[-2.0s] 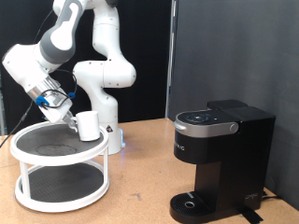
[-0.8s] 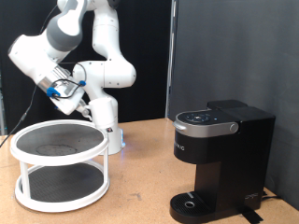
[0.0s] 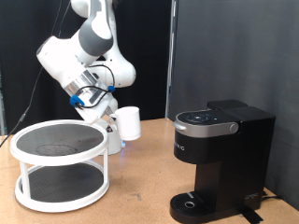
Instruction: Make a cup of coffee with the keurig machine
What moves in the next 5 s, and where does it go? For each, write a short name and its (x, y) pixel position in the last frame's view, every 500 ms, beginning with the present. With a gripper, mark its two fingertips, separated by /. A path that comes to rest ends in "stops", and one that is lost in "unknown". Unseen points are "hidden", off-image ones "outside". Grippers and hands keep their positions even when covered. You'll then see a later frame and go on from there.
white mug: (128, 123) (130, 126) (135, 145) (139, 163) (149, 176) (164, 182) (173, 184) (179, 184) (184, 184) (183, 185) (182, 189)
gripper: (114, 122)/(114, 122) (116, 125)/(116, 125) (121, 141)/(121, 141) (124, 158)/(124, 158) (134, 172)/(134, 172) (149, 177)/(149, 178) (162, 181)/(162, 181) (168, 180)/(168, 180) (169, 180)/(169, 180) (169, 181)/(169, 181) (167, 184)/(167, 184)

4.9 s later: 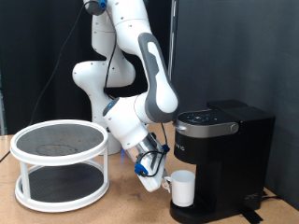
gripper: (168, 183)/(167, 183) (167, 186)/(167, 186) (168, 183)/(168, 187) (165, 177)/(165, 191) (154, 170)/(152, 183) (152, 168)/(150, 181) (157, 166)/(157, 179) (161, 166)/(160, 179) (163, 168)/(163, 182) (166, 169)/(166, 182) (156, 172)/(154, 185)

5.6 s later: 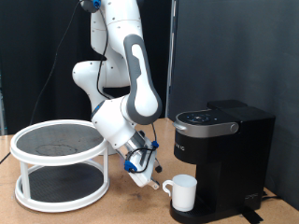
gripper: (160, 172)/(158, 184) (163, 171)/(162, 183) (166, 170)/(165, 183) (166, 170)/(165, 182) (158, 170)/(158, 183) (157, 165)/(159, 178) (158, 149)/(159, 160) (159, 135)/(160, 144) (164, 123)/(167, 132) (167, 107)/(171, 114) (171, 85)/(176, 89)

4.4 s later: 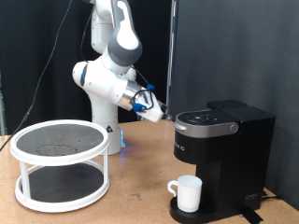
gripper: (166, 110)/(170, 118) (170, 89)/(175, 94) (173, 74)/(178, 77) (180, 65)/(188, 63) (183, 61)/(196, 55) (179, 57)/(192, 52) (170, 54)/(186, 55) (172, 57)/(188, 59) (179, 62)/(196, 65) (185, 67)/(204, 70) (187, 73)/(206, 78)

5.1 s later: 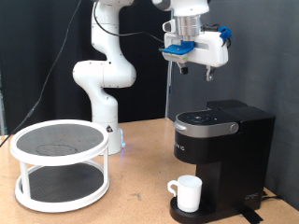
gripper: (186, 74)/(205, 79) (182, 77)/(201, 84) (178, 86)/(196, 95) (178, 94)/(195, 104) (178, 100)/(195, 110) (177, 100)/(194, 109) (170, 98)/(186, 108) (168, 101)/(185, 111) (170, 101)/(186, 111) stops

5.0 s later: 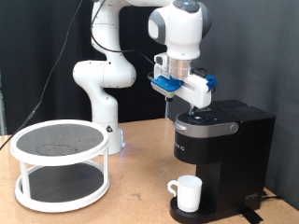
gripper: (171, 102)/(188, 113) (172, 101)/(190, 112) (181, 90)/(200, 95) (177, 79)/(195, 84) (176, 81)/(195, 87) (177, 81)/(196, 88) (176, 84)/(194, 91) (179, 97)/(190, 102) (192, 109)/(193, 109) (195, 113)/(195, 113) (195, 116)/(195, 116)

